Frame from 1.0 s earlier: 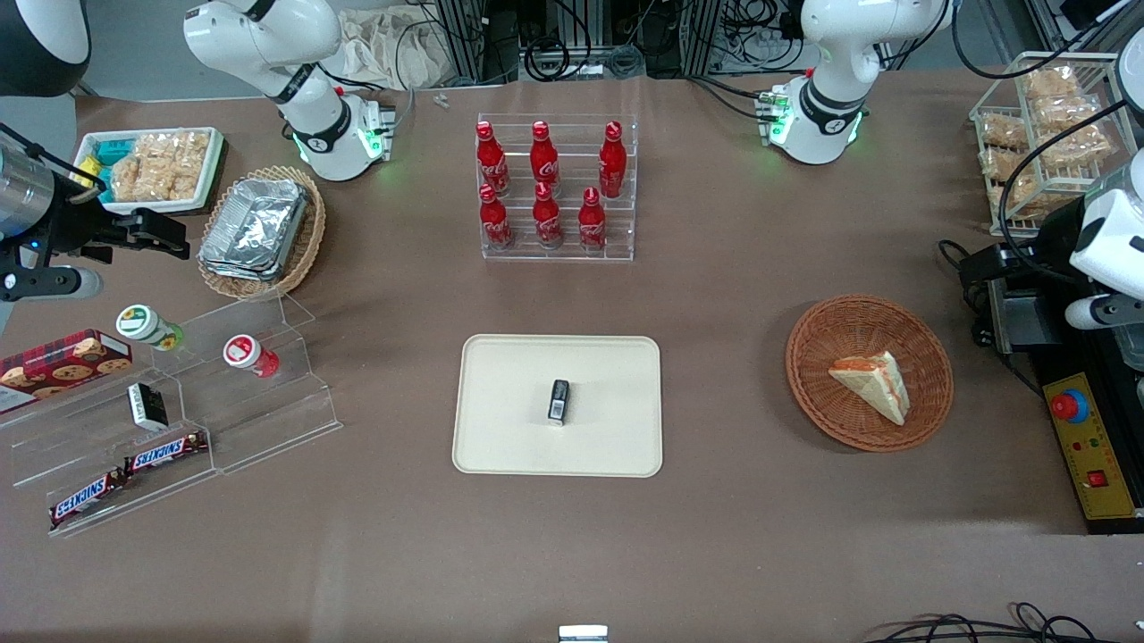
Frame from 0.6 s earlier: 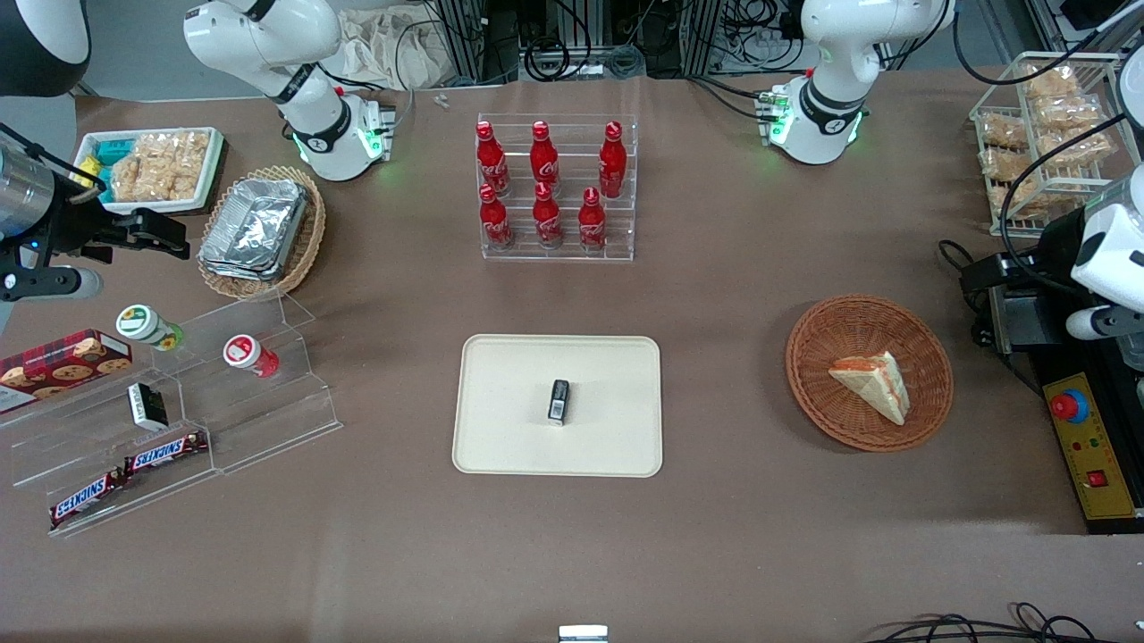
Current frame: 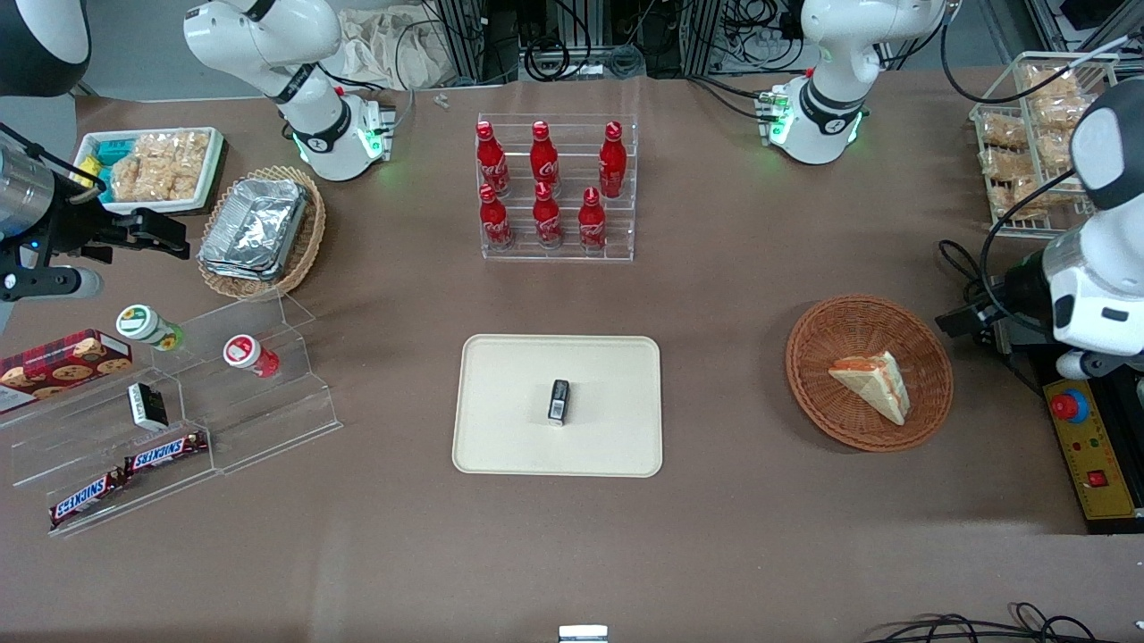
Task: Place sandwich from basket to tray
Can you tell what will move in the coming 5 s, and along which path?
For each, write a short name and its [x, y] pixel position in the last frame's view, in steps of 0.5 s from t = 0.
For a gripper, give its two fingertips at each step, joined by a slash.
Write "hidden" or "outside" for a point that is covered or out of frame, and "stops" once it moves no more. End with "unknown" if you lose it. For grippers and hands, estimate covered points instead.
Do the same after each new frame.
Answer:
triangular wrapped sandwich: [874, 384] [874, 384] [874, 384] [874, 384] [874, 384] [874, 384] [877, 382] [902, 365] [926, 348] hidden hidden
gripper: [946, 338]/[997, 306] [915, 379]/[951, 344] [897, 406]/[928, 371] [885, 407]/[913, 371] [875, 404]/[901, 368] [869, 399]/[894, 365] [873, 392]/[883, 378] [898, 374]/[906, 366] [929, 343]/[940, 338] [785, 343]/[797, 342] [691, 384]/[702, 383]

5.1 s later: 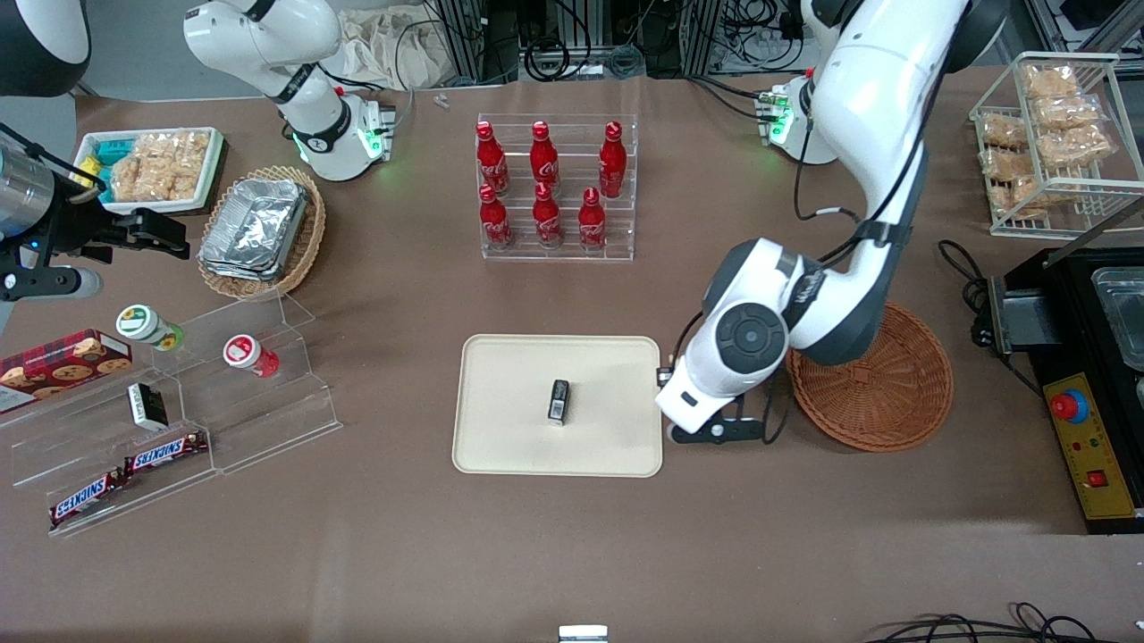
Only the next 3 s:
gripper: [684, 388]/[695, 388] [633, 394]/[644, 395] [631, 408]/[645, 409] [616, 409]/[667, 410] [707, 366]/[770, 359] [811, 309]/[880, 300] [961, 310]/[1028, 296]

